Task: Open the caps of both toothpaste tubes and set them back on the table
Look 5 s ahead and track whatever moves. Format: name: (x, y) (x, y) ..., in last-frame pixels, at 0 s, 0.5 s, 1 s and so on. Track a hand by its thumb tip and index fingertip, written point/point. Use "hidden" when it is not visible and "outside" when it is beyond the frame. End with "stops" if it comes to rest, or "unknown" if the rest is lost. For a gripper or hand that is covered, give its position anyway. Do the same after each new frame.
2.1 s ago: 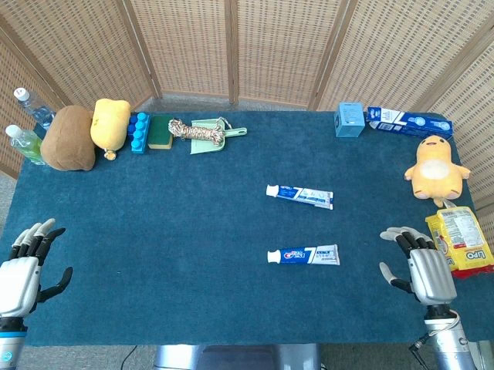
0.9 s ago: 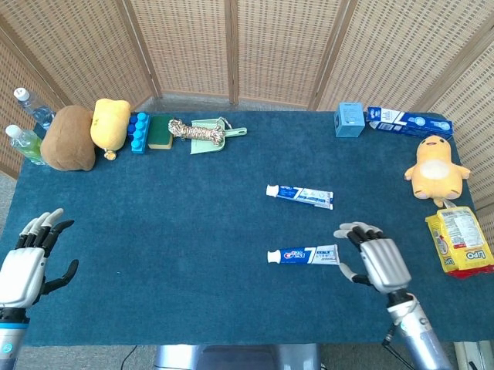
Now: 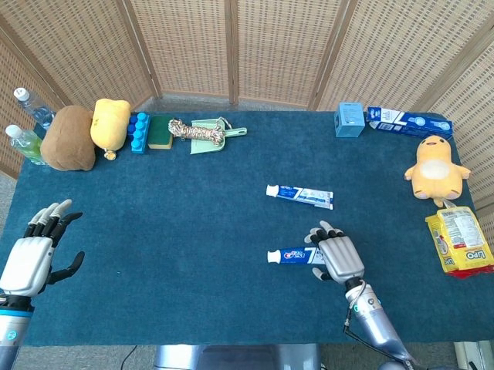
blue and white toothpaste tube: (304, 255) (304, 255) (304, 255) (299, 255) (293, 253) (289, 252) (292, 250) (296, 248) (289, 250) (274, 257) (262, 261)
left robot hand: (83, 253)/(81, 214) (83, 254)/(81, 214) (81, 256)/(79, 215) (77, 255)/(75, 215) (72, 257)/(68, 216) (70, 259)/(67, 218) (83, 257)/(82, 216) (109, 254)/(113, 217) (150, 253)/(161, 221) (191, 254)/(205, 226) (212, 254)/(227, 229)
right robot hand: (313, 270)/(306, 240) (318, 269)/(311, 242) (318, 268)/(312, 243) (312, 266)/(308, 245) (305, 264)/(304, 244) (300, 262)/(301, 244) (301, 259)/(303, 243) (304, 257)/(307, 243) (298, 260)/(301, 244) (285, 267)/(287, 249) (273, 270)/(275, 251)

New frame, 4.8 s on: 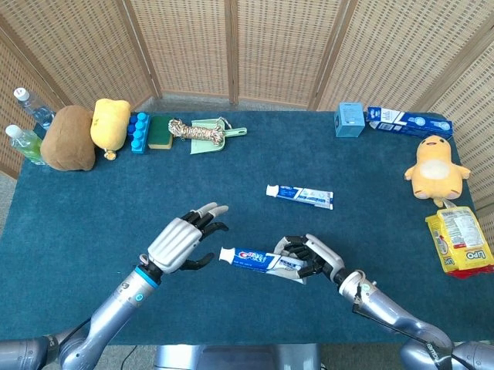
blue and white toothpaste tube: (264, 262) (259, 258) (258, 251) (257, 251) (256, 255) (258, 256) (261, 254) (266, 252) (267, 251) (273, 255) (274, 258)
left robot hand: (212, 255)/(227, 229) (212, 252)/(228, 229) (208, 255)/(226, 229) (213, 256)/(229, 229) (218, 255)/(231, 232) (218, 254)/(226, 237) (218, 254)/(222, 240) (216, 251)/(218, 242) (212, 249)/(218, 236) (167, 242)/(174, 220) (123, 239)/(127, 214)
right robot hand: (275, 271)/(276, 253) (270, 267)/(271, 248) (268, 259)/(271, 242) (268, 259)/(270, 242) (268, 263)/(269, 246) (271, 263)/(272, 246) (274, 261)/(274, 245) (276, 258)/(277, 242) (276, 257)/(277, 241) (281, 262)/(283, 246) (284, 262)/(282, 247)

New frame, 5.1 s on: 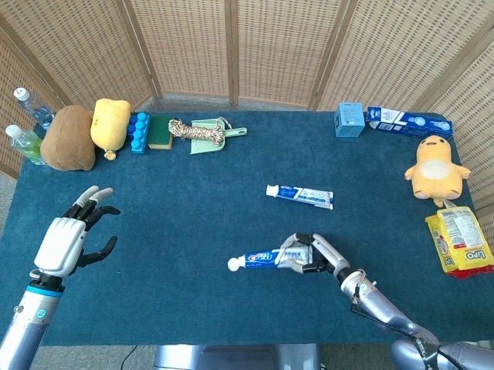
left robot hand: (115, 238)/(119, 213) (107, 237)/(110, 211) (93, 243)/(94, 217) (90, 246)/(91, 220) (88, 246)/(91, 221) (87, 247)/(89, 221) (85, 247)/(87, 221) (85, 247)/(86, 220) (82, 248)/(84, 222) (81, 250)/(82, 223) (91, 247)/(94, 220)
right robot hand: (285, 261)/(282, 247) (297, 244)/(292, 222) (309, 228)/(303, 204) (305, 207)/(300, 180) (300, 206)/(298, 179) (302, 205)/(299, 179) (306, 202)/(303, 178) (309, 200)/(304, 179) (302, 199)/(299, 181) (298, 197)/(297, 183) (302, 209)/(298, 192)

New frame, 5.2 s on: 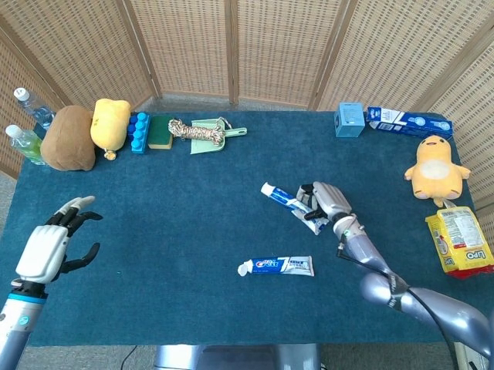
blue and white toothpaste tube: (295, 207) (290, 231) (281, 245) (261, 256) (253, 261) (252, 263) (252, 263) (253, 263) (255, 256) (260, 247) (264, 242)
left robot hand: (98, 244)/(102, 217) (147, 237)/(156, 211) (181, 238)/(192, 213) (199, 245)/(212, 220) (208, 249)/(222, 224) (213, 251)/(224, 233) (215, 251)/(223, 237) (215, 251)/(222, 237) (211, 250)/(217, 237) (209, 249)/(213, 238) (192, 243)/(202, 220)
right robot hand: (306, 217)/(299, 198) (304, 243)/(294, 221) (283, 252)/(286, 235) (266, 262)/(267, 244) (257, 268)/(257, 249) (255, 270)/(255, 252) (255, 270)/(256, 252) (256, 269)/(257, 251) (260, 261)/(261, 245) (263, 253)/(265, 237) (267, 247)/(270, 233)

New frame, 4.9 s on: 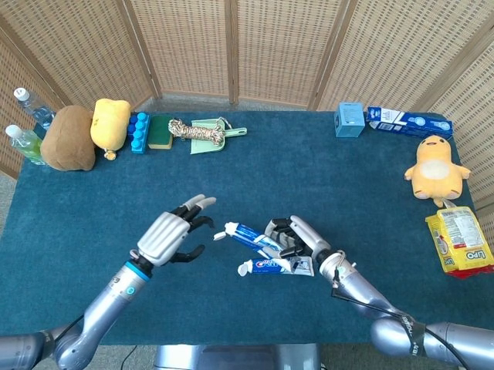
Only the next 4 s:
blue and white toothpaste tube: (261, 244) (275, 237) (282, 231) (281, 219) (280, 201) stops
left robot hand: (203, 247)/(212, 226) (141, 235)/(148, 209) (85, 237)/(87, 209) (63, 244)/(63, 215) (51, 253)/(49, 222) (41, 268)/(36, 236) (44, 279)/(37, 243) (49, 278)/(42, 239) (52, 275)/(45, 237)
right robot hand: (265, 249)/(267, 234) (277, 241)/(279, 227) (287, 235)/(286, 220) (299, 228)/(296, 205) (318, 220)/(322, 187) (359, 236)/(360, 203) (372, 254)/(374, 222) (377, 259)/(379, 228) (380, 261)/(381, 230)

